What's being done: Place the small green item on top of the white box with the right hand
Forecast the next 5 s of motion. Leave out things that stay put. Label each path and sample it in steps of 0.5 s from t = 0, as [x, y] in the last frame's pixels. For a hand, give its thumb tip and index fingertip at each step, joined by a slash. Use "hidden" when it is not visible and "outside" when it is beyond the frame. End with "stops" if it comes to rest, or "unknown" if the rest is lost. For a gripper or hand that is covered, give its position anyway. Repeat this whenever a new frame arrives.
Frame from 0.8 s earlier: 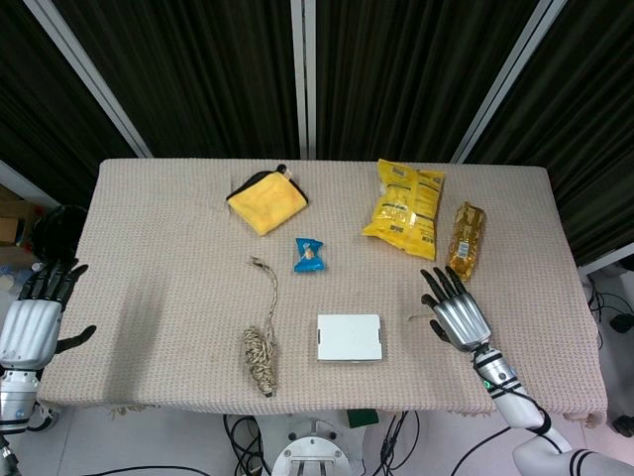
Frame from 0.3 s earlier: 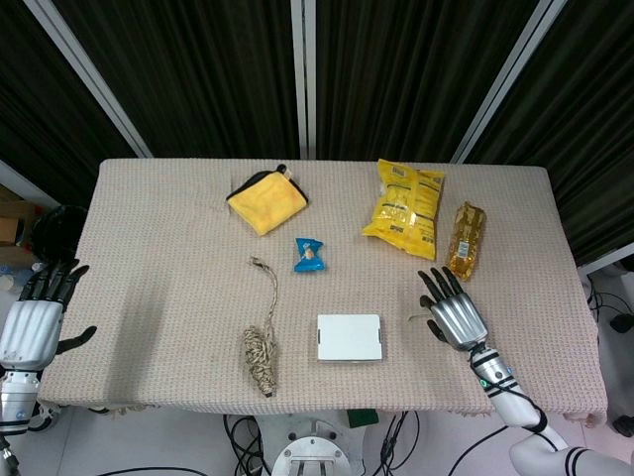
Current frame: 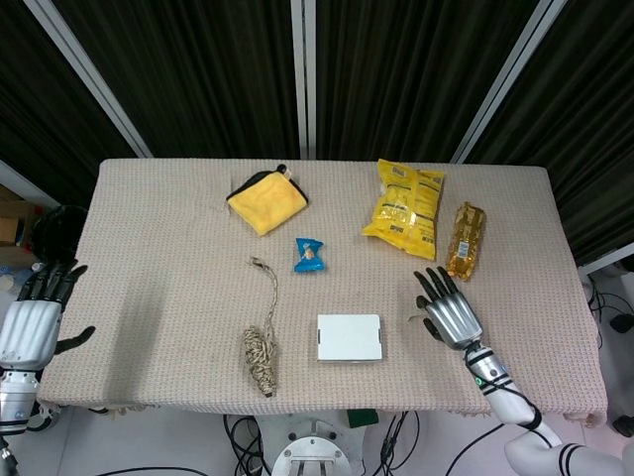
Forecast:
small pale green paper strip: [424, 316] [423, 316] [421, 314] [396, 320] [364, 336] [354, 341] [349, 333] [347, 330] [347, 330] [347, 330] hidden
left robot hand: [93, 328]/[86, 267] [89, 330]/[82, 268] [87, 330]/[79, 267] [86, 329]/[77, 267] [83, 329]/[74, 266] [81, 329]/[71, 265] [79, 329]/[69, 264] stops
right robot hand: [425, 319]/[418, 302] [421, 316]/[416, 302] [418, 313]/[414, 301] [396, 318]/[390, 307] [366, 336]/[357, 324] [355, 340]/[346, 328] [352, 338]/[338, 321] [351, 339]/[326, 314] [342, 335]/[325, 310] [336, 335]/[323, 309] [333, 337]/[320, 311]

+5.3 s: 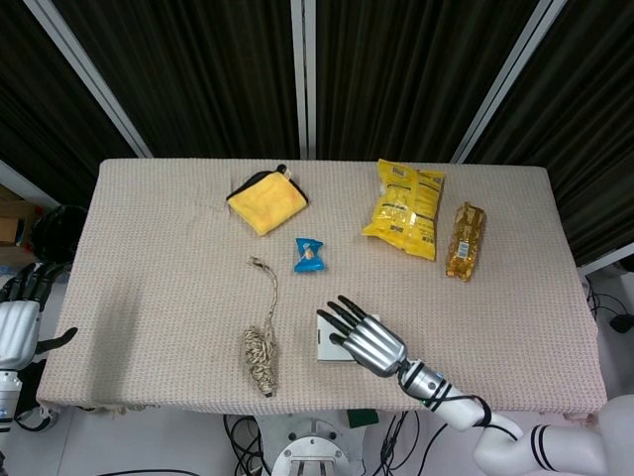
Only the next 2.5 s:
right robot hand: [331, 337]/[318, 311] [330, 337]/[317, 312] [329, 335]/[316, 310] [331, 330]/[319, 305] [337, 326]/[326, 301] [370, 327]/[348, 299]

